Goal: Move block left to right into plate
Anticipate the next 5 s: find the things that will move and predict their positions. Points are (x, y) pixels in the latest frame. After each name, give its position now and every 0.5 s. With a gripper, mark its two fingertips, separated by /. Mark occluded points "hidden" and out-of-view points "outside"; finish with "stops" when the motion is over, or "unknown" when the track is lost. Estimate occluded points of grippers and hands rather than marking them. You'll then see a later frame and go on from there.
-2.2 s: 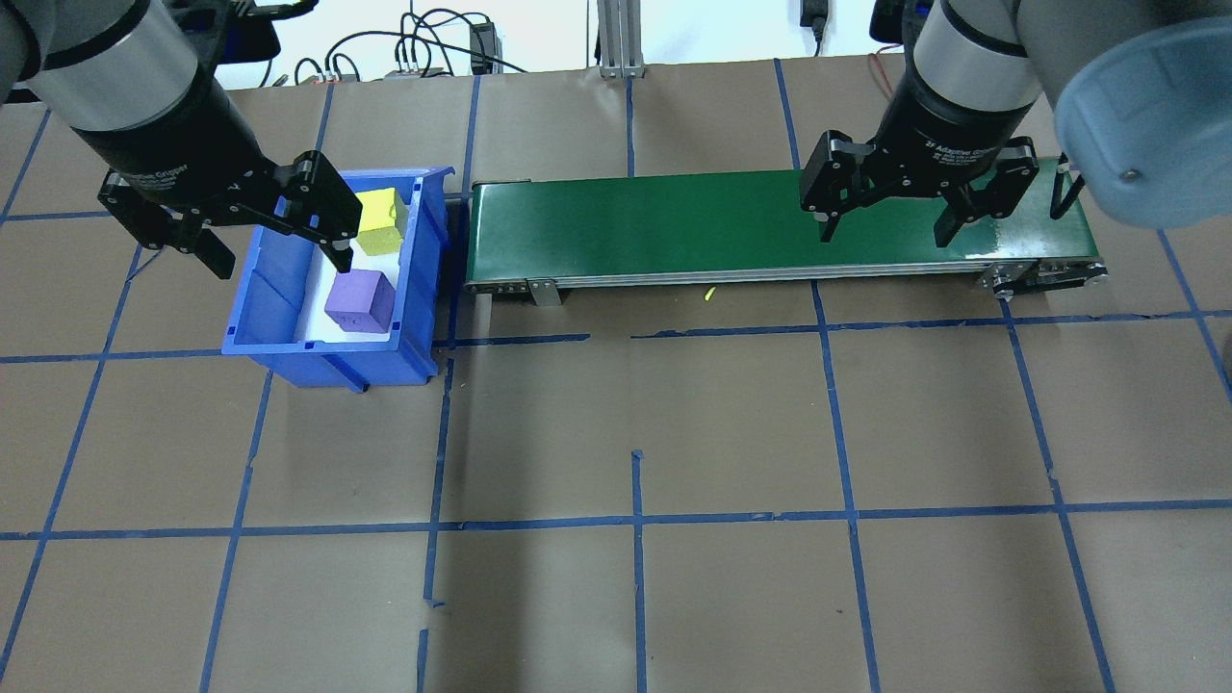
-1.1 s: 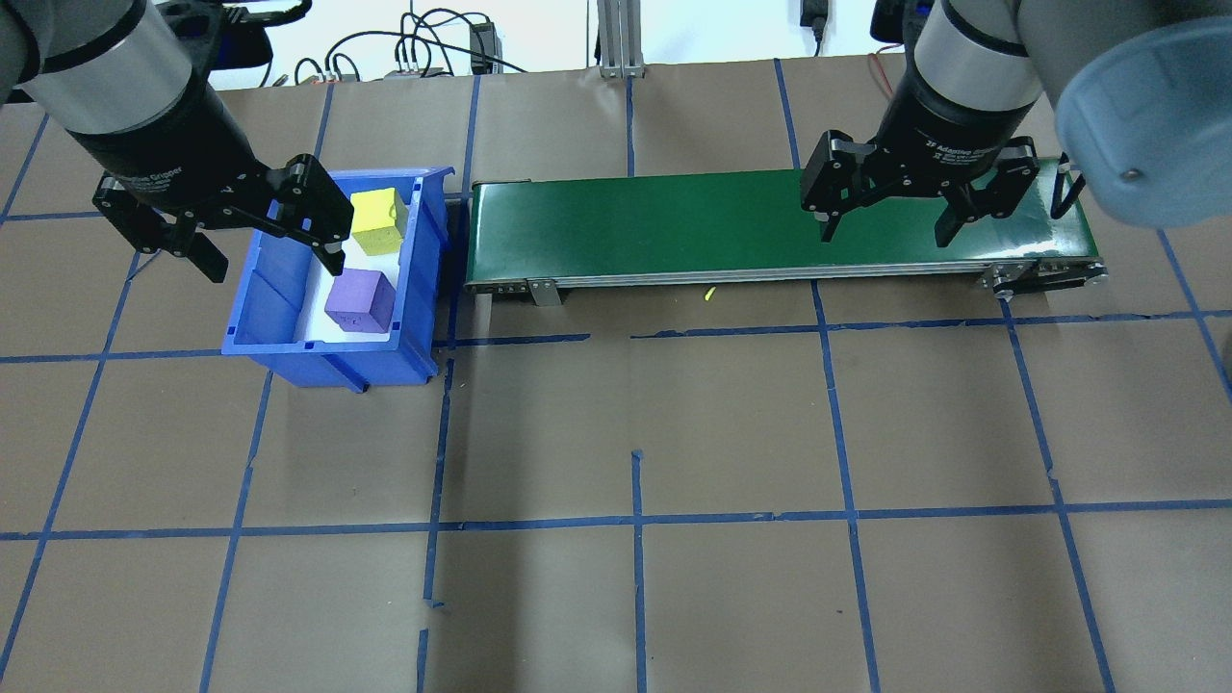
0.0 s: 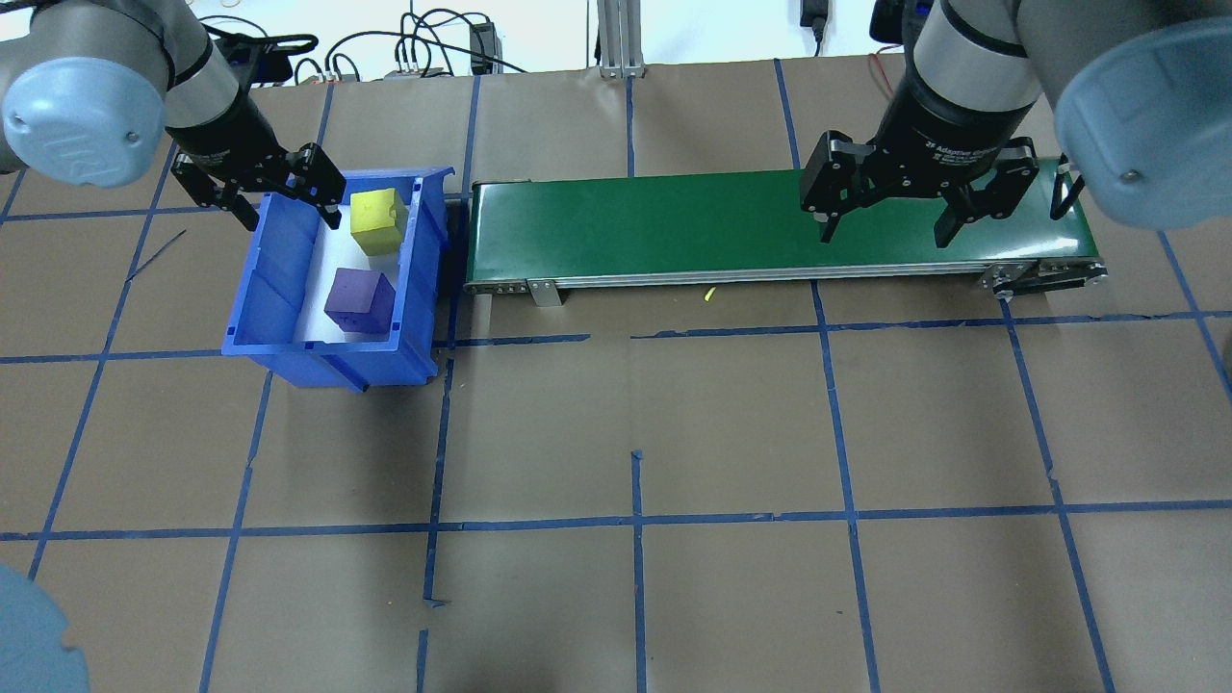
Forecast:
purple block: (358, 298) (358, 298) (358, 298) (355, 296) (325, 257) (367, 215) (453, 196) (498, 200) (510, 211) (523, 215) (546, 214)
robot's left gripper: (256, 224)/(334, 223) (298, 260)/(366, 259) (330, 293)/(382, 291) (356, 299)/(365, 299) (320, 257)/(329, 257) (344, 207)/(355, 206) (456, 193)/(468, 192) (495, 199)/(511, 198) (472, 205)/(541, 204) (459, 191)/(531, 189) (361, 173)/(436, 170)

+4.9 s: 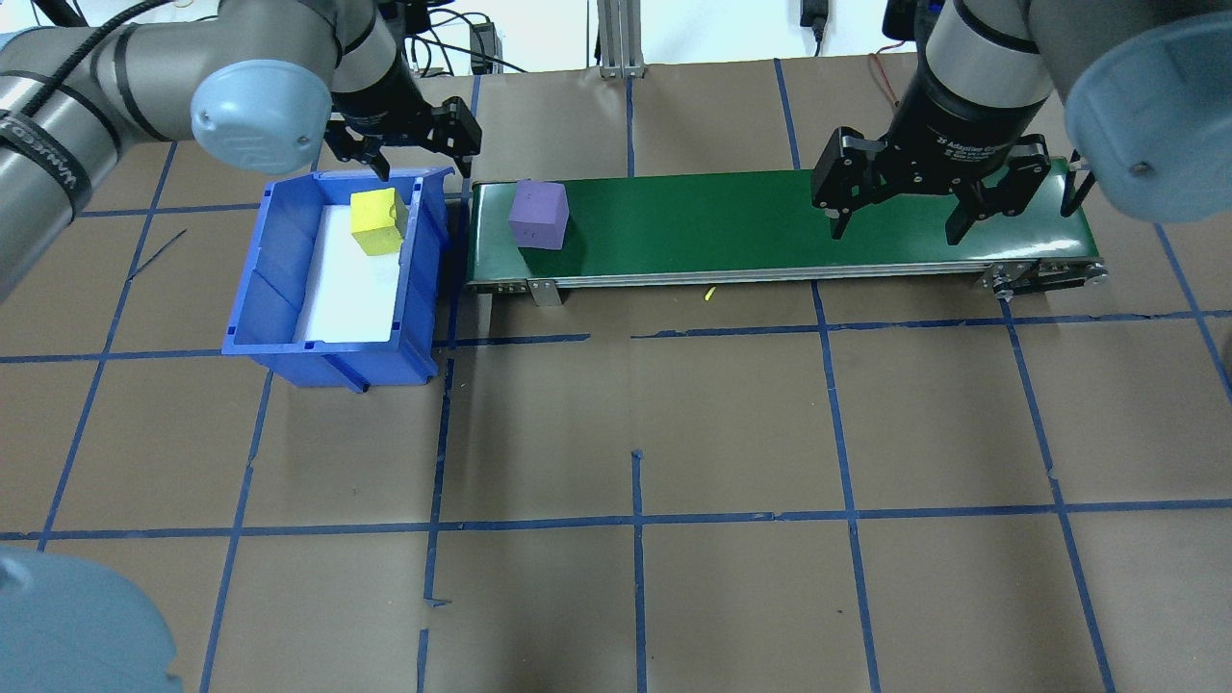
purple block: (539, 214) (562, 214) (585, 212) (608, 212) (632, 211) (657, 210) (682, 208) (704, 208) (731, 206) (756, 204) (780, 204)
yellow block: (377, 219) (377, 219) (377, 219) (377, 219) (374, 218) (365, 215) (341, 194) (391, 186) (507, 211) (524, 213) (527, 222)
robot's left gripper: (391, 175)/(466, 172) (335, 168)/(405, 165) (332, 175)/(397, 171) (338, 207)/(400, 195) (361, 220)/(391, 214) (359, 212)/(377, 209) (321, 188)/(342, 184) (384, 179)/(408, 176) (501, 204)/(525, 203) (514, 203)/(541, 203) (490, 210)/(559, 210)
robot's right gripper: (838, 230)/(946, 236) (840, 230)/(947, 236) (840, 230)/(948, 236) (841, 227)/(949, 234) (844, 224)/(953, 229) (846, 220)/(955, 225) (859, 221)/(968, 222) (991, 184)/(1094, 183) (1054, 174)/(1153, 174) (1011, 190)/(1099, 207) (977, 184)/(1052, 201)

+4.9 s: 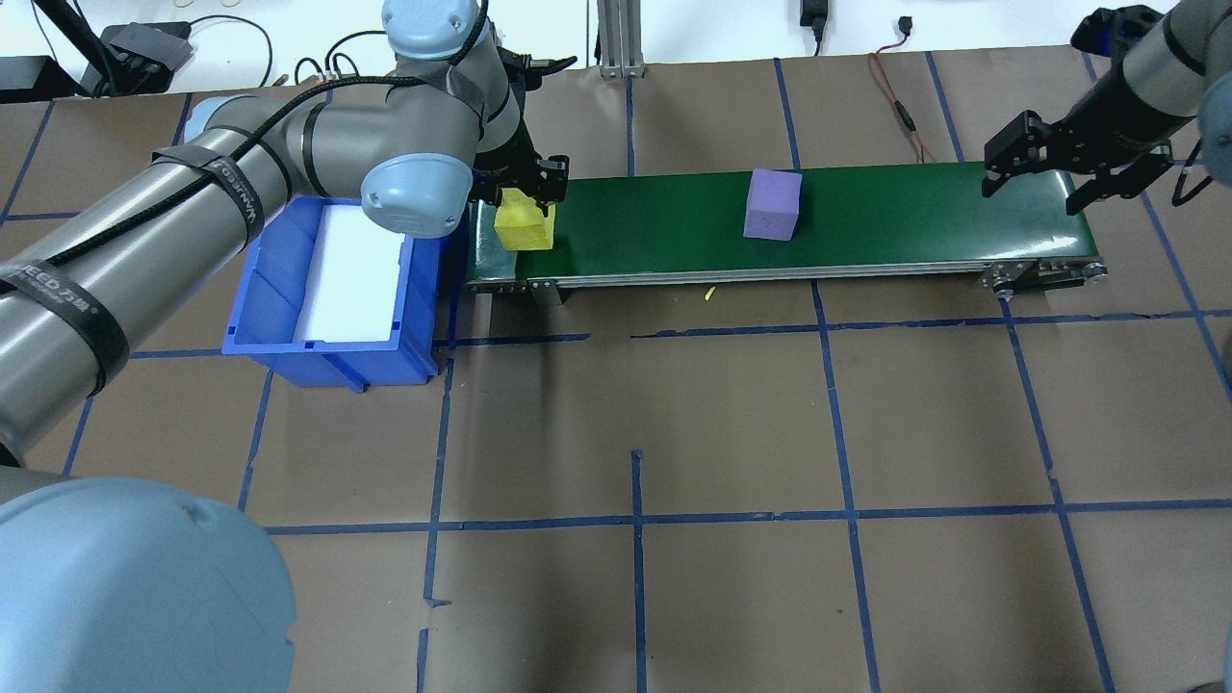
purple block: (772, 204) (798, 204) (824, 202) (849, 202) (873, 200) (892, 199) (909, 197) (947, 197) (1066, 202) hidden hidden
yellow block: (526, 218) (533, 230) (558, 227) (583, 227) (607, 225) (633, 224) (659, 222) (685, 221) (712, 221) (736, 220) (761, 219)
robot's left gripper: (498, 209)/(554, 209) (486, 213)/(554, 213) (405, 174)/(483, 171) (291, 191)/(389, 187) (255, 209)/(363, 204) (254, 212)/(362, 208) (259, 208)/(366, 203) (259, 210)/(366, 205) (256, 211)/(363, 206) (217, 237)/(328, 233) (213, 246)/(325, 241)
robot's right gripper: (986, 191)/(1066, 208) (950, 160)/(1017, 180) (922, 148)/(985, 176) (876, 167)/(938, 194) (869, 179)/(929, 205) (868, 180)/(926, 206) (880, 190)/(913, 203) (925, 194)/(950, 201) (1089, 207)/(1116, 211) outside outside

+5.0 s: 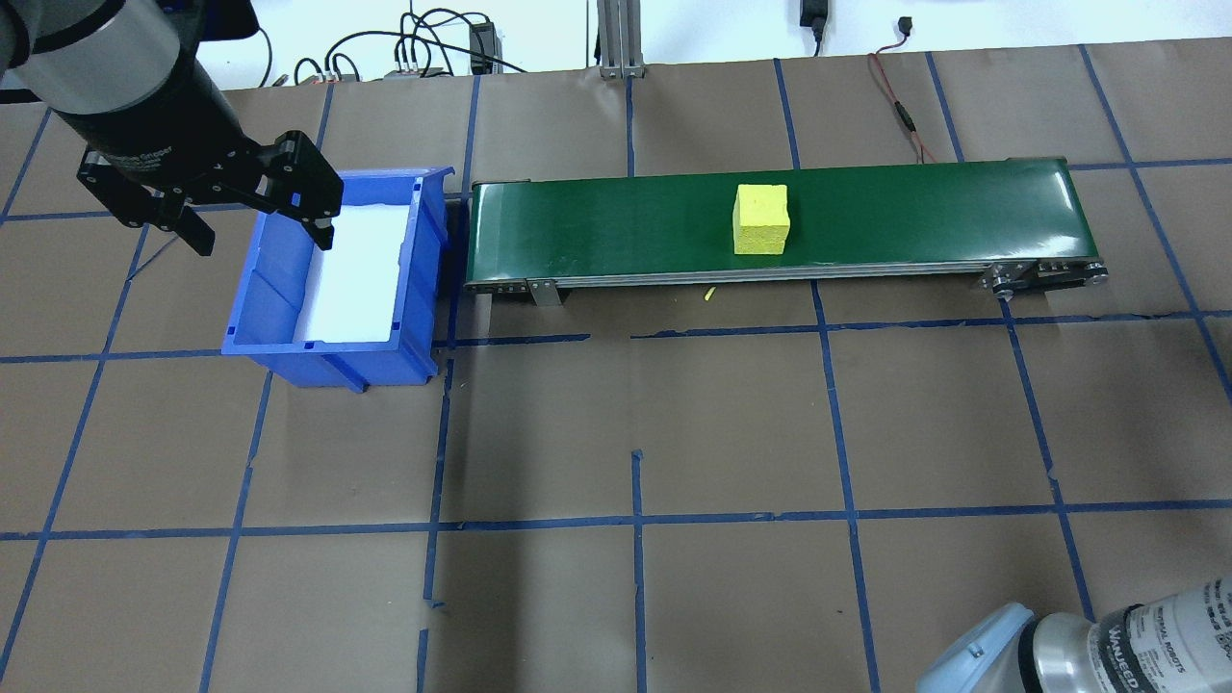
yellow block: (760, 219) (786, 217) (812, 216) (837, 216) (863, 214) (886, 214) (911, 214) (926, 215) (977, 204) (1114, 219) (1230, 256)
robot's right gripper: outside outside outside (1186, 219)/outside (1009, 180)/(1083, 193) (909, 178)/(974, 199) (886, 194)/(946, 217) (891, 212)/(927, 225) (927, 206)/(960, 215) (1087, 210)/(1126, 213) outside

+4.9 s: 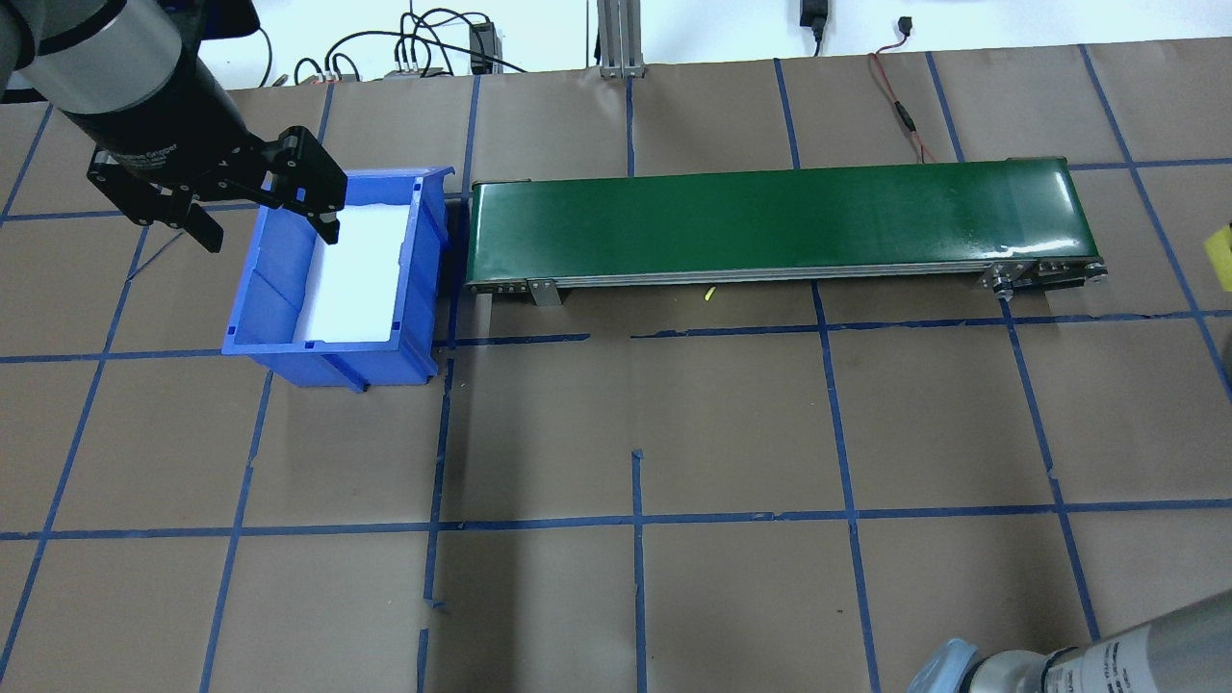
robot's right gripper: (1230, 260)/outside outside outside outside outside outside outside outside (1035, 181)/(1165, 186) (909, 150)/(1037, 161) (869, 167)/(990, 177)

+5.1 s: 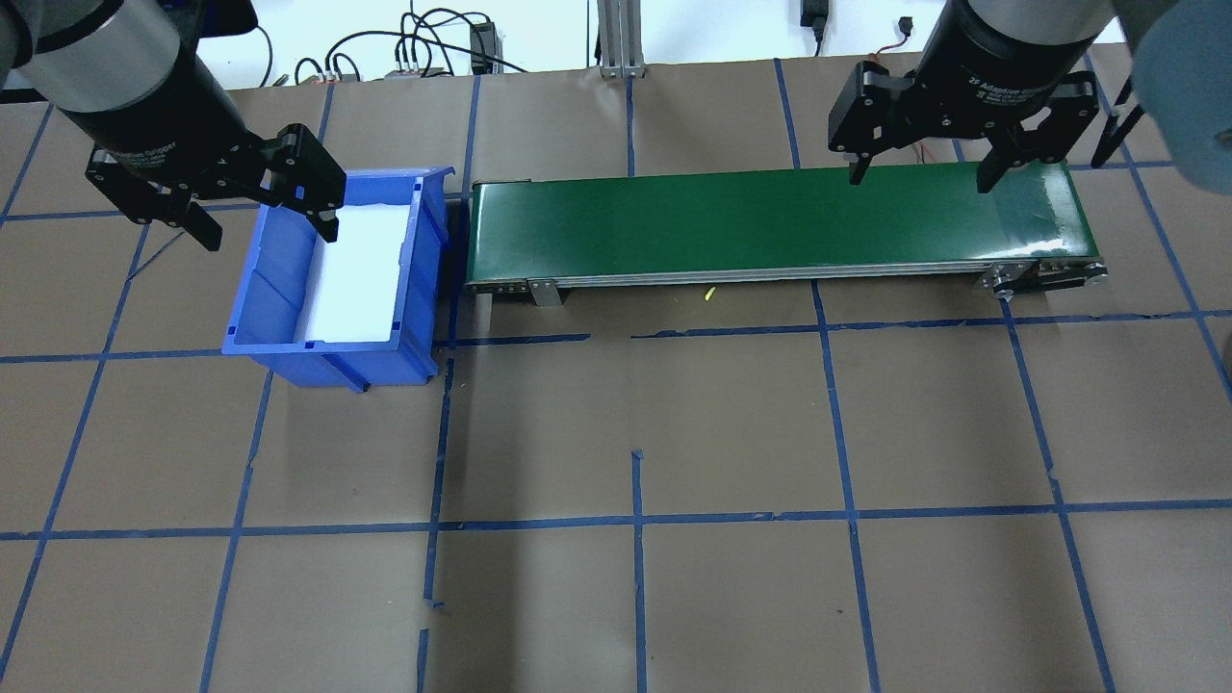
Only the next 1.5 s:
robot's right gripper: (859, 174)/(978, 182) (842, 197)/(957, 203) (841, 229)/(958, 236) (841, 230)/(958, 237)

